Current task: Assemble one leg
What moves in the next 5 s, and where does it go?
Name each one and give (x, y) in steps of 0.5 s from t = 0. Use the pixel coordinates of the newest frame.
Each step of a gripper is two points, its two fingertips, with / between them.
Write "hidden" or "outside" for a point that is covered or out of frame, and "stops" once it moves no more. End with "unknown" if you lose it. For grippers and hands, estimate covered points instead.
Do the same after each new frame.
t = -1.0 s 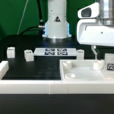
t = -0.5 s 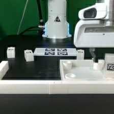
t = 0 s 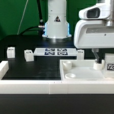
gripper: (100, 63)/outside (105, 63)/outside (104, 62)/outside (107, 62)/(112, 64) (109, 62)/(111, 65) (107, 60)/(113, 66) (105, 60)/outside (100, 59)/outside (99, 61)/outside (103, 62)/outside (106, 61)/outside

